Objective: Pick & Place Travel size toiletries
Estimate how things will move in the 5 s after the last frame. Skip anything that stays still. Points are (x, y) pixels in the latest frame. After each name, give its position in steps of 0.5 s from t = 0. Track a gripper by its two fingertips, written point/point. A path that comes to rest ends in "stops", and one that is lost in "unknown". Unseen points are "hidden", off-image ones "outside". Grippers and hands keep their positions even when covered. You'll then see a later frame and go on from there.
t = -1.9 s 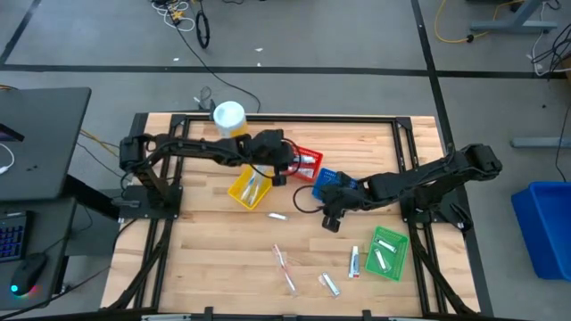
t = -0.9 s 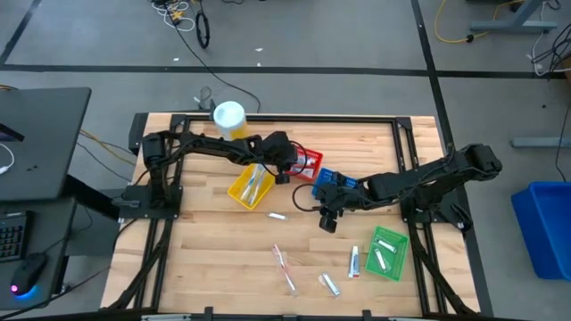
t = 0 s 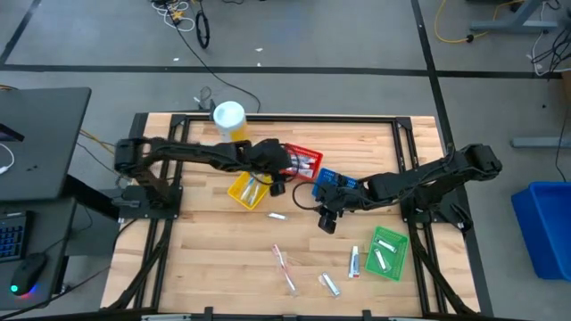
small white wrapped tube: (277, 216) (277, 216) (277, 216) (277, 216) (277, 216) (277, 216) (277, 216) (300, 234) hidden hidden hidden
robot's left gripper: (292, 166)/(294, 176) (277, 175)/(277, 186) (271, 191)/(272, 201) (266, 187)/(266, 198) stops
robot's right gripper: (313, 209)/(316, 201) (306, 213)/(308, 205) (301, 221)/(302, 208) (283, 222)/(285, 209) (277, 220)/(279, 209) (279, 221)/(280, 213) (280, 218)/(280, 215) (297, 232)/(297, 229) (367, 261)/(366, 258) (392, 267)/(391, 264) (393, 263)/(392, 255)

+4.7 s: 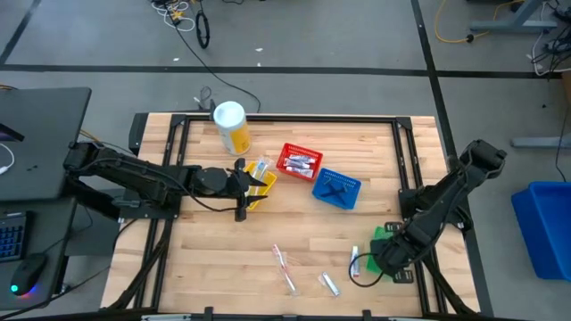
pink wrapped toothbrush: (285, 268) (285, 268) (285, 268) (285, 268) (285, 268) (285, 269) (285, 261) (282, 213) (273, 181) (264, 175) (264, 178)
robot's left gripper: (267, 185)/(268, 196) (267, 186)/(268, 196) (267, 200)/(266, 210) (270, 237)/(265, 247) (283, 256)/(275, 267) (289, 262)/(281, 271) (285, 262)/(284, 264) (284, 219)/(284, 221) (271, 173)/(272, 175) (265, 171)/(266, 172) (265, 180)/(267, 181)
robot's right gripper: (393, 262)/(392, 258) (387, 266)/(387, 259) (354, 270)/(353, 263) (319, 236)/(319, 228) (316, 231)/(317, 223) (317, 231)/(318, 224) (319, 233)/(320, 227) (317, 233)/(318, 226) (317, 233)/(318, 226) (317, 231)/(317, 224) (315, 225)/(316, 218)

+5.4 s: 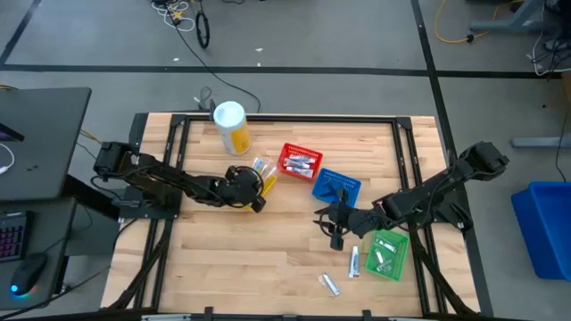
white and blue toothpaste tube: (354, 262) (354, 262) (354, 262) (354, 262) (354, 262) (353, 259) (352, 256) hidden hidden (338, 247) (340, 245)
robot's left gripper: (260, 182)/(262, 184) (260, 185)/(265, 191) (258, 172)/(262, 177) (257, 169)/(261, 175) (256, 164)/(260, 169) stops
robot's right gripper: (313, 221)/(314, 213) (316, 236)/(316, 223) (322, 252)/(321, 240) (338, 251)/(333, 240) (352, 254)/(343, 244) (355, 258)/(344, 251) (347, 245)/(337, 238) (333, 239)/(324, 231) (332, 245)/(336, 235) (330, 243)/(338, 237) (334, 242)/(341, 238)

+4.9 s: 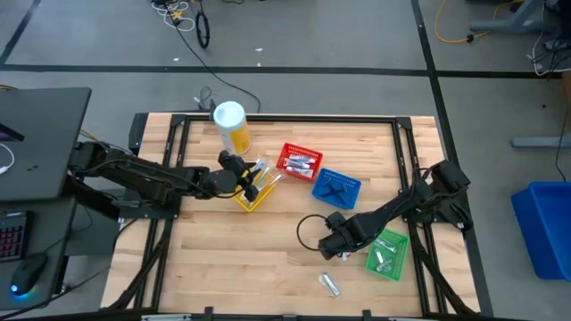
white and blue toothpaste tube: (342, 247) (333, 240) (300, 182) (296, 158) (298, 157) (300, 160) stops
robot's right gripper: (333, 243)/(341, 238) (329, 239)/(332, 235) (290, 189)/(293, 184) (296, 148)/(299, 144) (299, 155)/(303, 151) (296, 164)/(302, 155) (298, 205)/(301, 194) (317, 257)/(319, 247) (331, 294)/(336, 284) (335, 286)/(339, 278) (334, 289)/(338, 280)

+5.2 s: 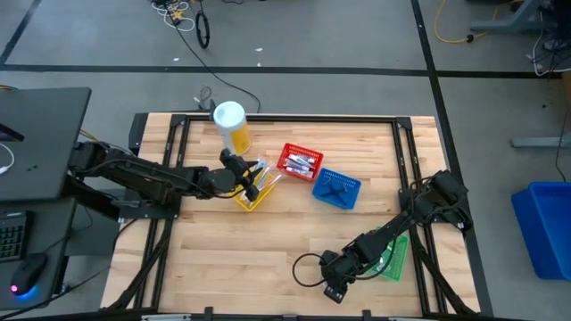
silvery wrapped tube: (330, 284) hidden hidden hidden hidden hidden hidden hidden (390, 261) stops
robot's left gripper: (258, 163)/(262, 168) (258, 163)/(262, 169) (258, 163)/(262, 169) (258, 163)/(262, 168) (258, 163)/(262, 168) (258, 163)/(262, 168) (258, 163)/(262, 168) (258, 163)/(262, 168) (254, 160)/(258, 166) (221, 146)/(225, 152) (214, 149)/(217, 155)
robot's right gripper: (335, 292)/(340, 283) (333, 283)/(337, 276) (334, 270)/(336, 267) (351, 260)/(352, 257) (390, 252)/(392, 248) (393, 265)/(396, 262) (392, 269)/(395, 265) (392, 269)/(398, 261) (368, 237)/(372, 230) (356, 195)/(355, 185) (357, 196)/(355, 186)

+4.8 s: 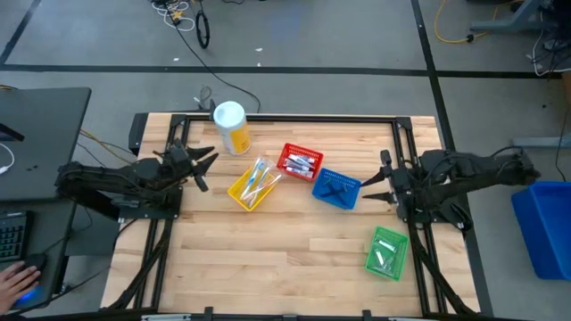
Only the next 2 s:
robot's right gripper: (361, 197)/(359, 187) (356, 189)/(355, 180) (360, 182)/(361, 173) (358, 176)/(360, 167) (357, 178)/(358, 170)

